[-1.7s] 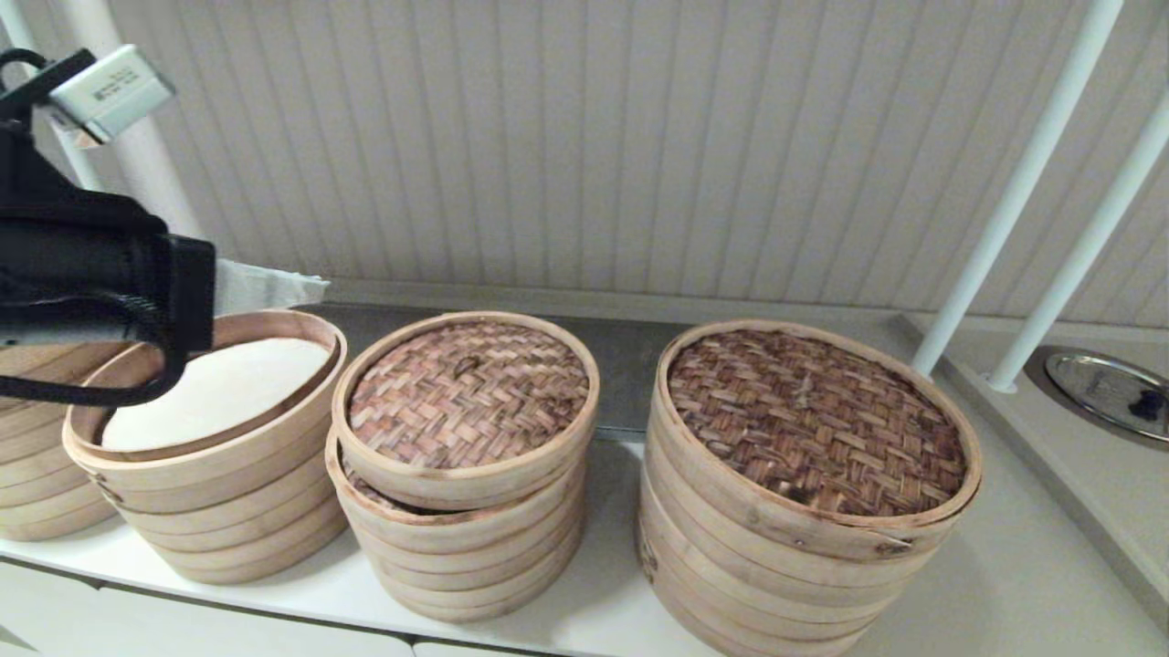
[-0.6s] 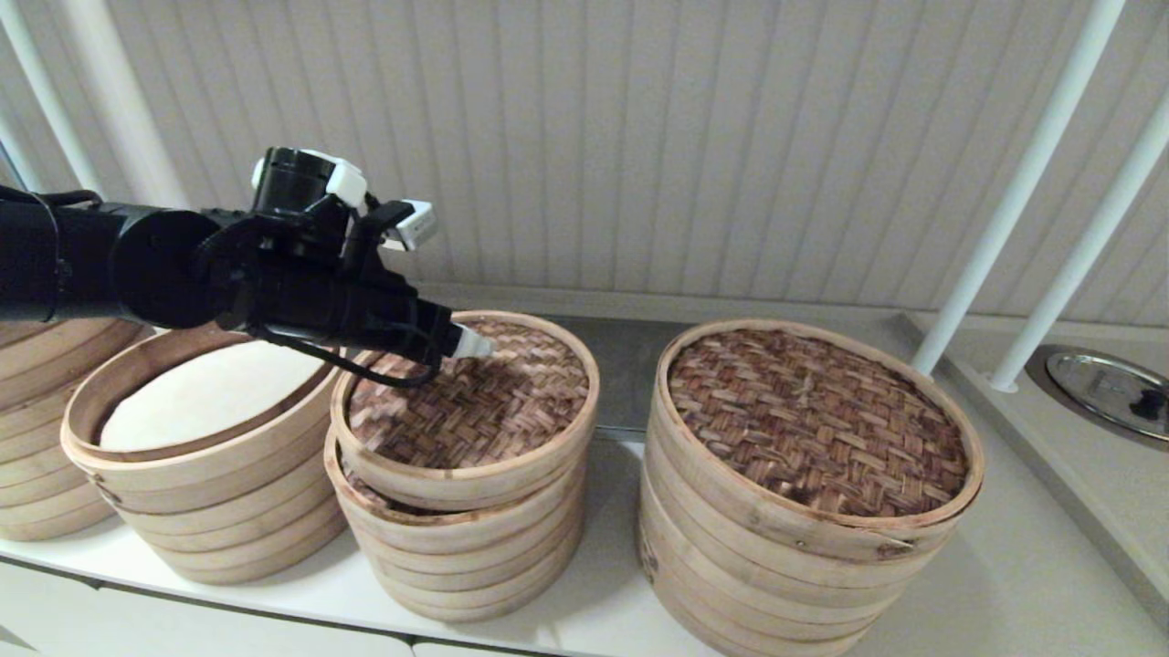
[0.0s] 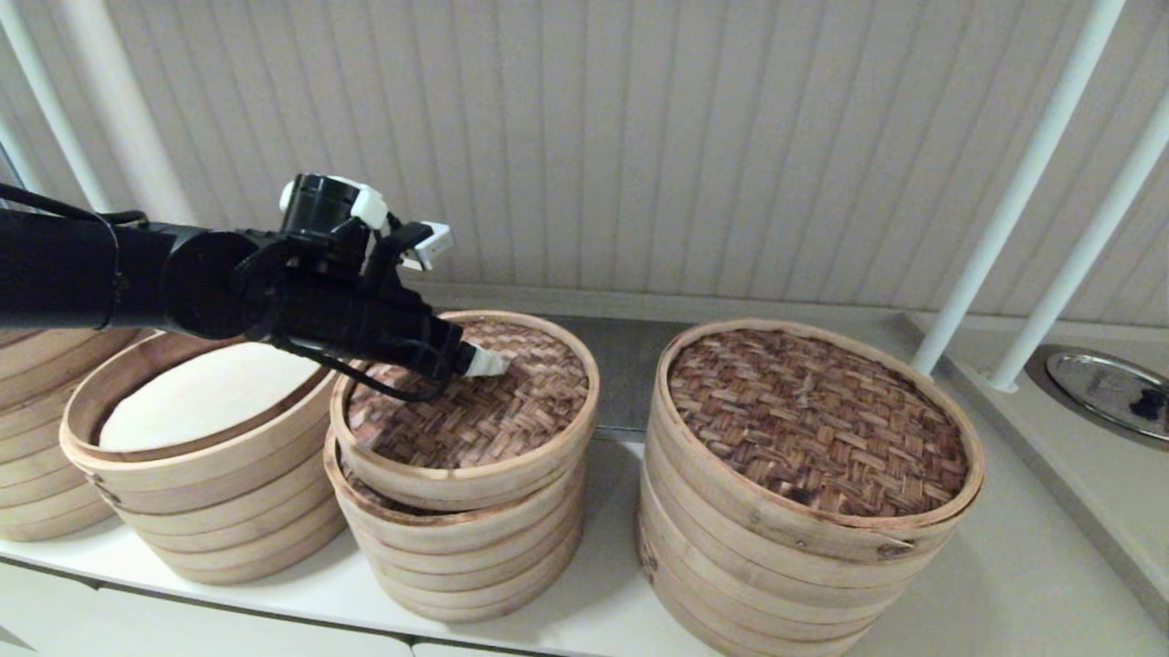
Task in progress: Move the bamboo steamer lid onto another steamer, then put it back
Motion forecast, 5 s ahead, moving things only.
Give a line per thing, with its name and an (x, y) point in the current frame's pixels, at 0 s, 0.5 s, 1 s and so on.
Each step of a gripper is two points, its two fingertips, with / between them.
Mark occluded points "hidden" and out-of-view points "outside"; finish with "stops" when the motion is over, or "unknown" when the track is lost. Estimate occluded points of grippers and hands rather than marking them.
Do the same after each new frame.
woven bamboo steamer lid: (466, 405) (466, 405) (468, 406) (471, 406) (466, 399) (459, 383) (453, 368) (442, 354) (426, 342) (404, 331) (347, 308)
robot's left gripper: (445, 336)/(506, 363) (445, 338)/(507, 367) (451, 343)/(498, 365) (475, 355)/(476, 356) (475, 352)/(476, 353) (469, 324)/(471, 324) (463, 311)/(465, 312) (454, 304)/(455, 304) (437, 292)/(439, 293) (413, 280)/(415, 280) (368, 257)/(370, 258)

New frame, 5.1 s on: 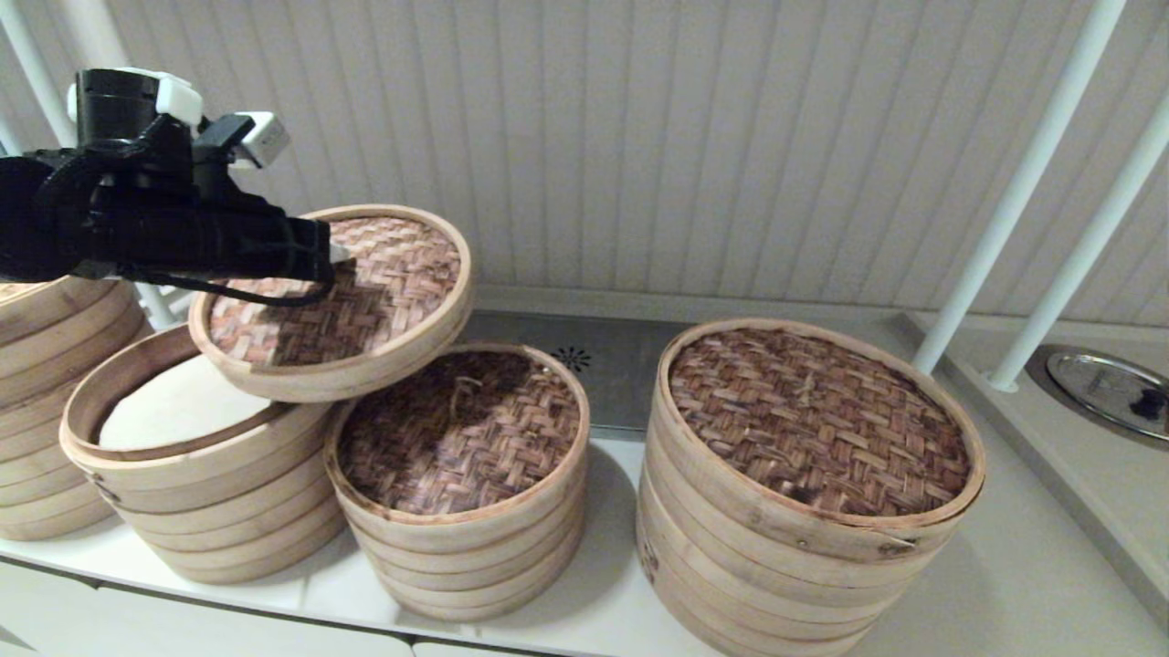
woven bamboo steamer lid: (331, 301) (289, 294) (252, 313) (215, 333) (182, 351) (175, 358) (179, 365) (186, 372) stops
robot's left gripper: (344, 249)/(347, 249) (300, 240)/(302, 240) (251, 256)/(254, 256) (206, 288)/(209, 288) (185, 296)/(188, 296) (174, 303)/(176, 303) (179, 311)/(182, 310) stops

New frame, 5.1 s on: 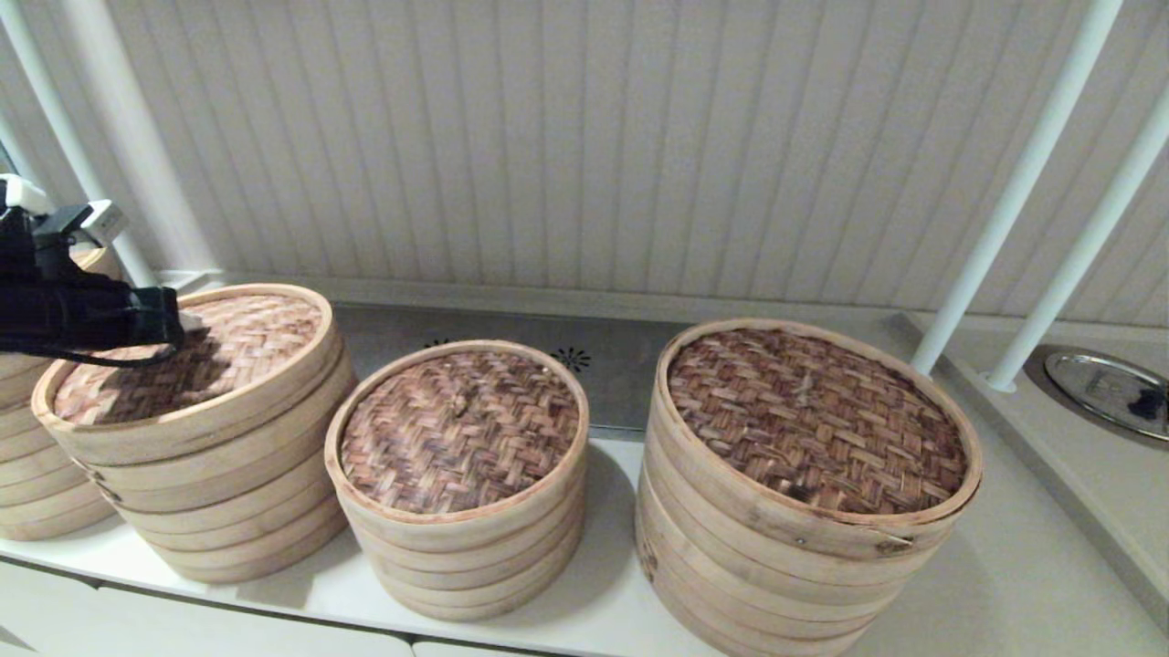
robot's left gripper: (188, 319)/(190, 319) (204, 316)/(206, 316) (206, 327)/(214, 327) (179, 320)/(235, 316) (142, 283)/(218, 282) (181, 299)/(183, 299) (116, 338)/(118, 338) outside outside outside outside

